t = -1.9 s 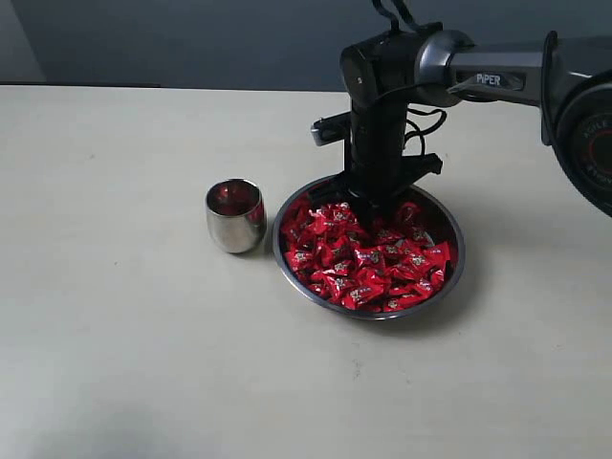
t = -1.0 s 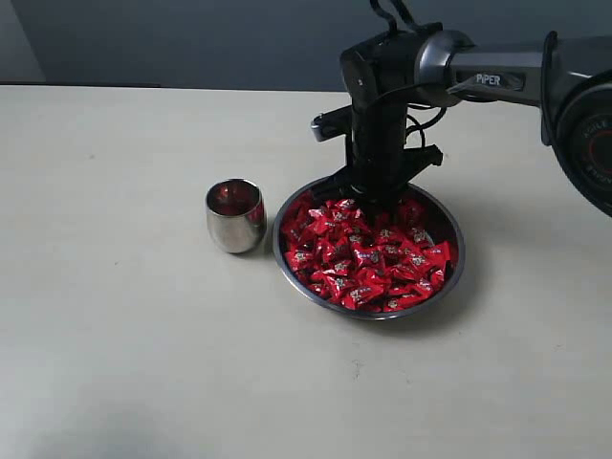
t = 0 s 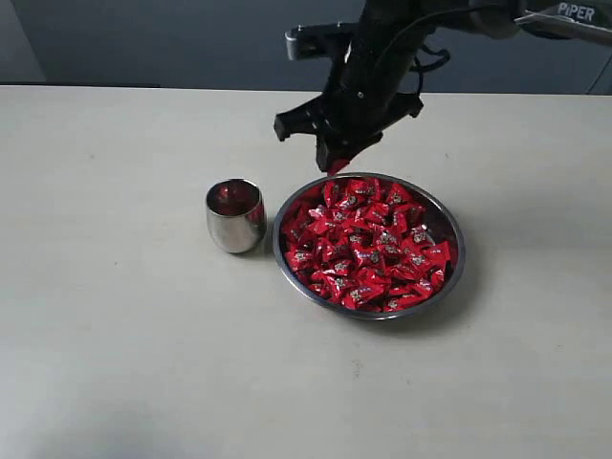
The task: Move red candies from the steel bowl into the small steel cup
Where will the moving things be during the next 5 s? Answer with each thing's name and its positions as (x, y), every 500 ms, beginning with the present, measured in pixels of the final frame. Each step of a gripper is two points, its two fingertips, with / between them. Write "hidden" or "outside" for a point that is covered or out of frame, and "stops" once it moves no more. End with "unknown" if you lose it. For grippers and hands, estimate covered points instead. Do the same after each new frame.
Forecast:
red wrapped candy: (338, 164) (257, 166) (240, 179) (234, 199) hidden hidden hidden hidden hidden hidden hidden
robot's right gripper: (311, 168)/(326, 165) (209, 162)/(225, 158) (217, 184)/(232, 180) (212, 190)/(240, 182) (247, 83)/(266, 77) (302, 94)/(317, 89) (370, 173)/(385, 170) (347, 209)/(380, 198) (339, 224)/(370, 214) (338, 227)/(368, 217) (326, 201)/(356, 191)

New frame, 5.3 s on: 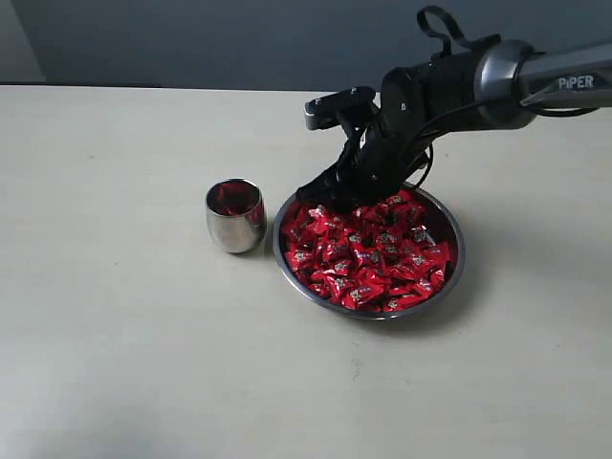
red wrapped candy: (354, 220) (354, 225) (352, 217) (331, 180) (258, 155) (239, 180) (239, 196) (241, 207) stops
robot's right gripper: (325, 213)/(354, 204) (333, 223)/(351, 217) (337, 221)/(349, 217) (323, 176)/(336, 172) (232, 155)/(246, 149) (217, 194)/(231, 188) (206, 194)/(234, 183) (250, 151)/(275, 142) (343, 193)/(369, 186) (362, 234)/(387, 226) (384, 262)/(409, 251)

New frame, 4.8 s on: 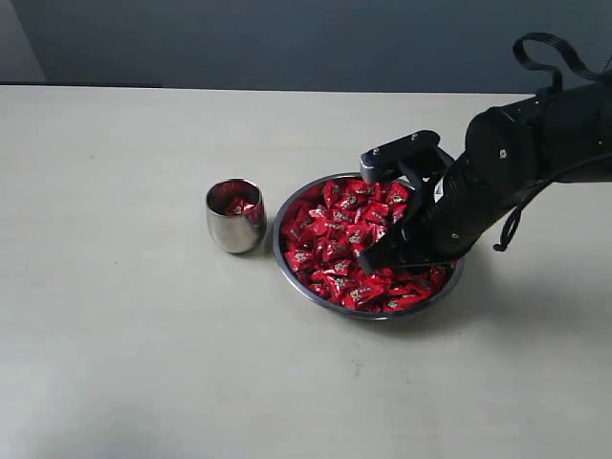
red wrapped candy: (402, 273) hidden hidden hidden (375, 178) (294, 129) (243, 173) (240, 186) (238, 203) stops
robot's right gripper: (387, 272)/(412, 260) (384, 278)/(408, 266) (385, 285)/(403, 276) (378, 258)/(392, 252) (364, 188)/(379, 184) (267, 124)/(282, 121) (222, 172)/(236, 168) (221, 189)/(235, 184) (215, 192)/(238, 185) (216, 188)/(240, 180) (311, 160)/(336, 153)

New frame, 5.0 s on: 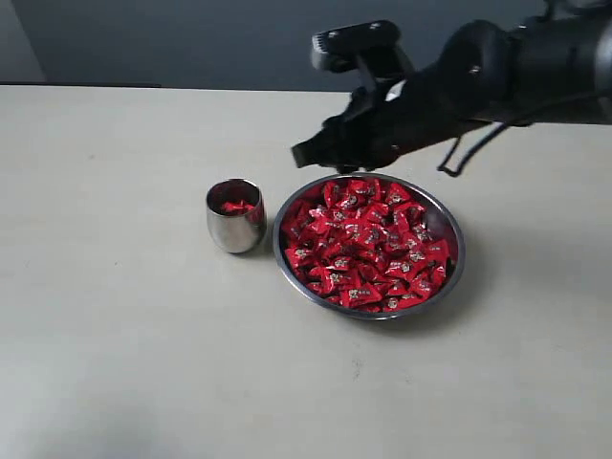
red wrapped candy: (416, 257) (416, 257) (416, 257) (417, 260) (417, 264) (416, 255) (410, 226) (371, 154) (300, 127) (228, 175) (233, 187)
robot's right gripper: (311, 160)/(336, 153) (393, 230)/(418, 226) (396, 244)/(420, 240) (397, 255)/(421, 250) (398, 262)/(422, 257) (409, 260)/(410, 260) (403, 215)/(404, 214) (391, 148)/(392, 148) (275, 107)/(276, 107) (221, 179)/(222, 179) (228, 187)/(229, 187)

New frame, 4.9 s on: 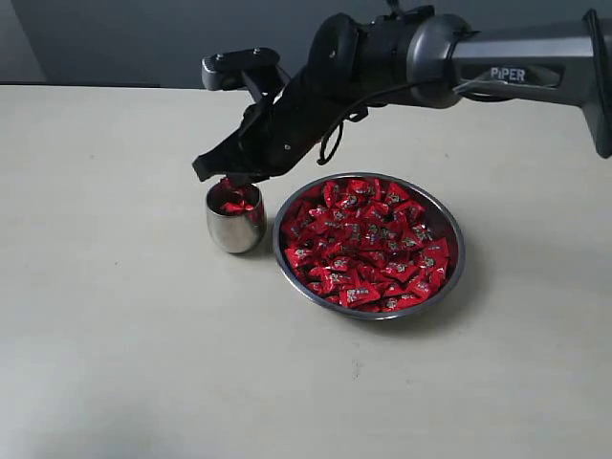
robot's right gripper: (226, 183)/(227, 183) (230, 186)/(231, 185) (219, 192)/(241, 182) (218, 184)/(241, 174) (215, 185)/(246, 170) (225, 187)/(256, 173) (222, 183)/(253, 170) (227, 186)/(257, 171) (249, 154)/(280, 141) (373, 146)/(395, 141) (393, 187)/(416, 189)

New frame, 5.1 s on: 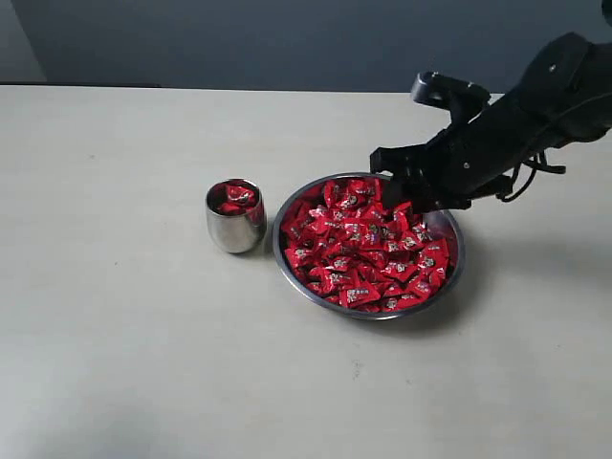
red wrapped candy: (376, 212) (373, 215) (375, 219) (376, 230) (377, 225) (358, 186) (308, 129) (216, 151) (223, 190) (228, 207) (228, 207)
robot's right gripper: (380, 200)/(411, 206) (339, 215)/(372, 218) (349, 222)/(383, 224) (350, 234)/(380, 236) (361, 230)/(370, 231) (369, 178)/(378, 178) (286, 114)/(295, 114) (198, 143)/(207, 142) (206, 182)/(214, 181) (198, 195)/(228, 188) (212, 172)/(229, 165)

